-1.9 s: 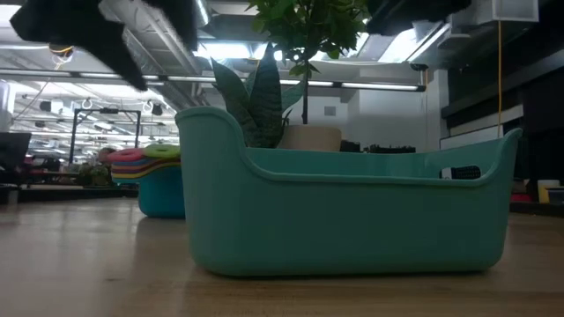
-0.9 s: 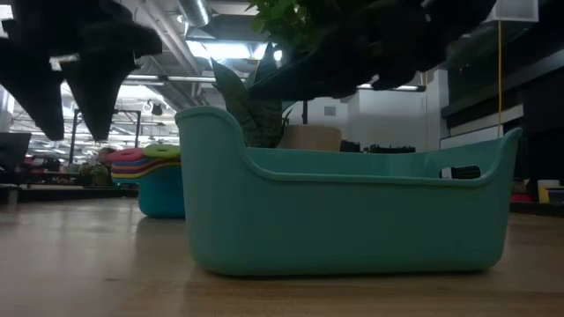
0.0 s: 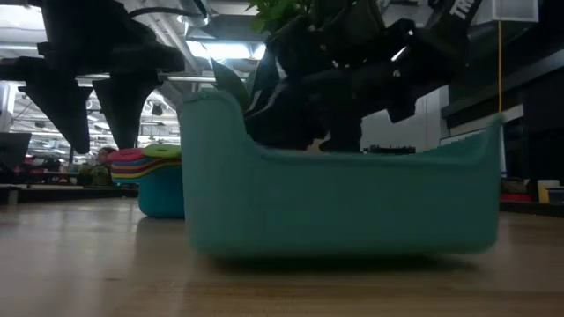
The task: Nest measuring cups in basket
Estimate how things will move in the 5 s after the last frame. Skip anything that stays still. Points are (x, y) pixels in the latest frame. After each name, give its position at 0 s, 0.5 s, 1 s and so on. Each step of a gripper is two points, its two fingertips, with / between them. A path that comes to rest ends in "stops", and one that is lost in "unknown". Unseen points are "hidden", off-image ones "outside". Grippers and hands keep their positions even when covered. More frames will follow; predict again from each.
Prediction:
mint green plastic basket: (338, 183) (318, 151) (325, 153) (325, 159) (323, 199) stops
robot's left gripper: (88, 154)/(127, 156) (88, 155)/(127, 156) (70, 156)/(110, 158) (97, 160)/(139, 157) (88, 159)/(127, 157) (105, 140)/(156, 119) (190, 121)/(238, 88) (176, 78)/(226, 55) (138, 99)/(194, 88) (126, 131)/(184, 127) (144, 140)/(202, 134)
robot's right gripper: (213, 155)/(210, 151) (198, 179)/(197, 172) (194, 167)/(192, 162) (190, 162)/(189, 157) (177, 141)/(176, 139) (282, 99)/(265, 101) (349, 102)/(330, 102) stops

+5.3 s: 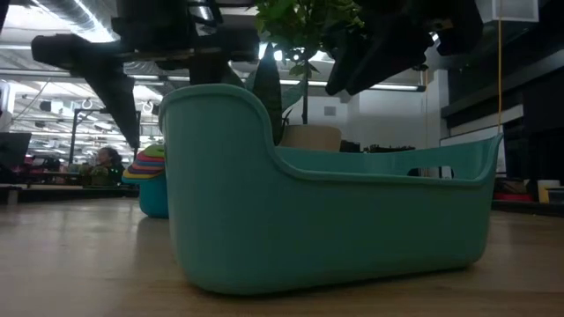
stack of colorful measuring cups: (170, 180) (170, 180) (169, 180) (168, 180) (168, 180) (168, 180) (168, 180) (168, 180) (171, 180) (176, 173) (182, 161)
robot's left gripper: (138, 150)/(196, 146) (125, 158)/(184, 157) (114, 156)/(173, 158) (129, 158)/(188, 157) (123, 190)/(181, 194) (125, 193)/(179, 199) (128, 192)/(177, 200) (128, 192)/(178, 200) (136, 193)/(169, 199) (139, 193)/(164, 198) (147, 168)/(169, 170)
robot's right gripper: (349, 104)/(331, 103) (349, 104)/(331, 103) (349, 104)/(331, 103) (349, 104)/(331, 103) (350, 104)/(331, 104) (350, 104)/(331, 104) (349, 104)/(331, 104) (350, 105)/(331, 104) (407, 100)/(384, 102) (442, 46)/(419, 51) (459, 72)/(444, 77)

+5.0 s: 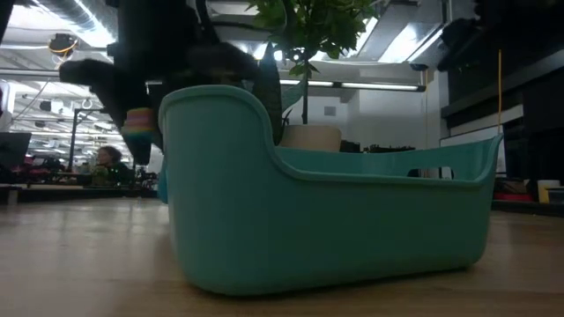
mint green plastic basket: (323, 199) (323, 199) (323, 199) (323, 199) (323, 199) (323, 199) (323, 199) (323, 199) (323, 199) (322, 195) (317, 184)
stack of colorful measuring cups: (182, 161) (187, 155) (204, 147) (229, 130) (276, 102) (298, 80) (282, 68) (265, 56) (251, 62) (241, 84) (237, 88)
robot's left gripper: (147, 168)/(169, 170) (140, 157)/(161, 158) (165, 153)/(185, 151) (185, 143)/(207, 137) (221, 125)/(242, 114) (269, 75)/(290, 51) (208, 18)/outside (171, 13)/outside (165, 66)/(169, 30) (159, 121)/(158, 97) (145, 129)/(139, 102)
robot's right gripper: (459, 72)/(444, 77) (466, 85)/(452, 91) (465, 84)/(451, 90) (461, 80)/(447, 86) (460, 78)/(446, 85) (458, 76)/(444, 82) (457, 75)/(444, 81) (454, 71)/(442, 79) (450, 66)/(439, 74) stops

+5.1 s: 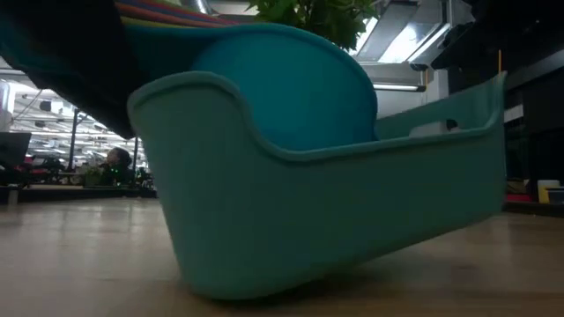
mint green plastic basket: (316, 182) (328, 184) (329, 199) stops
stack of colorful measuring cups: (236, 89) (247, 102) (244, 122) (225, 116) (217, 106) stops
robot's left gripper: (139, 135)/(130, 107) (148, 146)/(143, 115) (142, 150)/(136, 119) (102, 160)/(79, 116) (124, 16)/outside outside outside (204, 13)/(201, 4) (169, 62)/(166, 53) (154, 40)/(151, 32) (156, 83)/(152, 77)

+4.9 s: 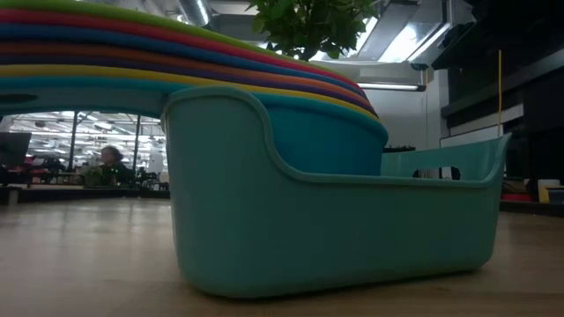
robot's left gripper: (156, 79)/(154, 73) (150, 78)/(139, 71) stops
robot's right gripper: (451, 66)/(439, 74) (451, 66)/(439, 74) (462, 53)/(447, 65) (498, 12)/(477, 26) outside/(500, 4) outside (502, 28)/(476, 41) (499, 45)/(473, 57) (498, 61)/(472, 72) stops

